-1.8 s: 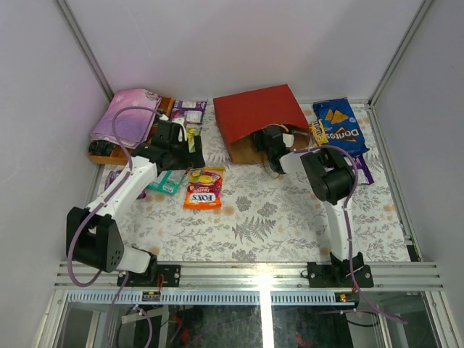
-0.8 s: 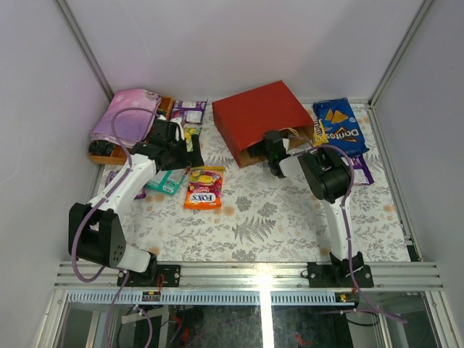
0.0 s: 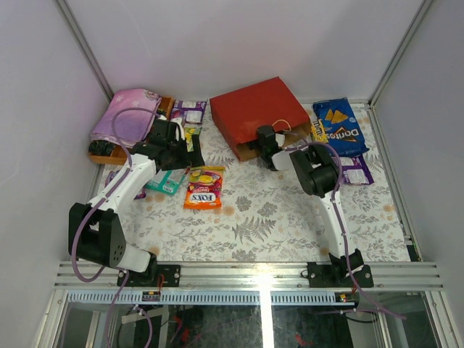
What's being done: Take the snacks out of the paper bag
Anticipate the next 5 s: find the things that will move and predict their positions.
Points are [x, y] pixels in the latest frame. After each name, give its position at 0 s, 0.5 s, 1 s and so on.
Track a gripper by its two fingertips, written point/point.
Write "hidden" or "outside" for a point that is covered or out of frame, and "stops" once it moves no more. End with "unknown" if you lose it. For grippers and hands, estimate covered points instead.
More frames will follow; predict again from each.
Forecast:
green Fox's candy packet: hidden hidden [263, 153] [280, 186] [295, 200] [305, 201] [309, 198] [308, 196] [307, 193] [306, 191] [304, 189]
robot's left gripper: [183, 166]/[205, 163] [184, 167]/[206, 164] [183, 166]/[206, 163] [184, 163]/[206, 160] [192, 163]/[212, 160] [193, 163]/[213, 160] [194, 166]/[214, 163] stops
robot's right gripper: [244, 129]/[244, 130] [250, 135]/[250, 135] [263, 156]/[263, 156] [285, 185]/[285, 185] [298, 217]/[298, 217] [307, 213]/[307, 213] [312, 212]/[312, 212] [308, 211]/[308, 211] [297, 185]/[303, 196] [295, 176]/[295, 176] [290, 185]/[290, 185]

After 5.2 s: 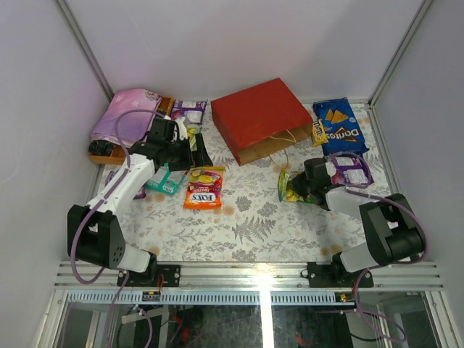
red paper bag: [260, 120] [260, 120] [260, 120] [260, 120] [260, 120] [260, 119] [264, 117] [266, 114] stops
robot's left gripper: [193, 168]/[214, 164] [203, 165]/[226, 168] [254, 154]/[273, 172] [277, 132]/[289, 150] [277, 130]/[279, 132] [275, 122]/[275, 122] [265, 86]/[265, 86] [256, 69]/[256, 69] [245, 64]/[252, 68] [188, 53]/[217, 56] [181, 93]/[205, 87]
robot's right gripper: [289, 183]/[289, 183] [297, 150]/[311, 164] [313, 155]/[324, 171] [309, 157]/[321, 172] [310, 160]/[322, 175] [309, 162]/[320, 177] [303, 155]/[314, 170] [286, 142]/[294, 152] [282, 140]/[282, 140] [266, 106]/[266, 106] [258, 112]/[258, 112]

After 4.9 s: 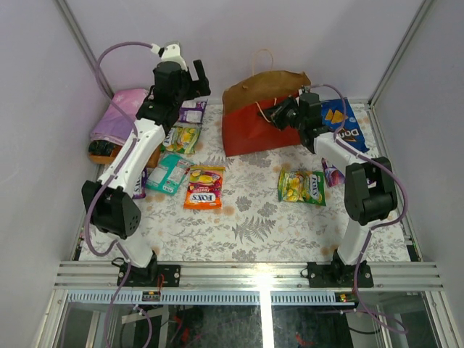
red paper bag: [264, 112] [257, 110] [257, 111] [257, 111] [255, 107] stops
yellow M&M's packet: hidden [318, 132] hidden [318, 132] hidden [318, 132] [318, 132] [316, 134] [310, 135] stops
robot's left gripper: [181, 84]/[206, 79] [179, 95]/[202, 87] [182, 123]/[200, 112] [220, 150]/[228, 146] [221, 147]/[229, 142] [214, 139]/[224, 132] [210, 146]/[222, 136] [193, 153]/[205, 141] [186, 157]/[198, 144] [180, 154]/[192, 141] [172, 141]/[188, 130]
robot's right gripper: [258, 113]/[258, 113] [245, 119]/[252, 128] [280, 115]/[288, 128] [299, 128]/[301, 132] [277, 143]/[279, 146] [281, 137]/[286, 143] [327, 128]/[334, 138] [322, 125]/[328, 133] [313, 126]/[318, 134] [312, 127]/[320, 137] [315, 125]/[328, 141]

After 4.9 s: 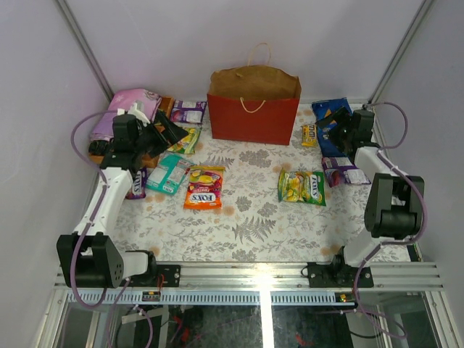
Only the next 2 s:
robot's left gripper: [173, 143]/[189, 132] [164, 140]/[184, 132] [154, 143]/[175, 134] [149, 141]/[171, 132] [147, 139]/[169, 131]
robot's right gripper: [316, 122]/[329, 138] [307, 143]/[324, 155] [307, 146]/[324, 157] [295, 151]/[314, 159] [296, 148]/[316, 155]

